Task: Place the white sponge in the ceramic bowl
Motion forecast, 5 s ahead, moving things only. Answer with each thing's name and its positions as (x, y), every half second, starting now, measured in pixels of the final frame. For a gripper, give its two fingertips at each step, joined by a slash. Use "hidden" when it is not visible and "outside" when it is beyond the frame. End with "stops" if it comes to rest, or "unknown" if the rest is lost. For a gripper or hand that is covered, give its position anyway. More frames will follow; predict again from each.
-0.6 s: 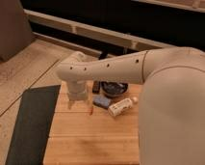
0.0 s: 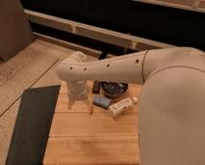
robot's right gripper: (71, 109)/(91, 106) (71, 109)/(91, 106) (71, 109)/(91, 106) (71, 109)/(91, 106) (73, 106)/(93, 104) (90, 86)/(108, 84) (91, 87)/(108, 85) (93, 92)/(110, 90) (93, 96)/(109, 94) (94, 97)/(109, 95) (93, 99)/(108, 98)

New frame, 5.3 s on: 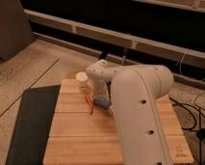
blue-gray sponge: (102, 102) (103, 102) (104, 102) (104, 102) (100, 93) (99, 80) (110, 75) (117, 81) (114, 88) hidden hidden
robot's right gripper: (93, 101)/(108, 100) (97, 102)/(105, 102) (99, 98)/(100, 98) (98, 98)/(99, 97) (93, 87)/(94, 87) (91, 75)/(93, 75) (105, 72)/(106, 72) (112, 80)/(114, 79) (110, 84)/(114, 84) (100, 85)/(114, 82) (98, 85)/(115, 82)

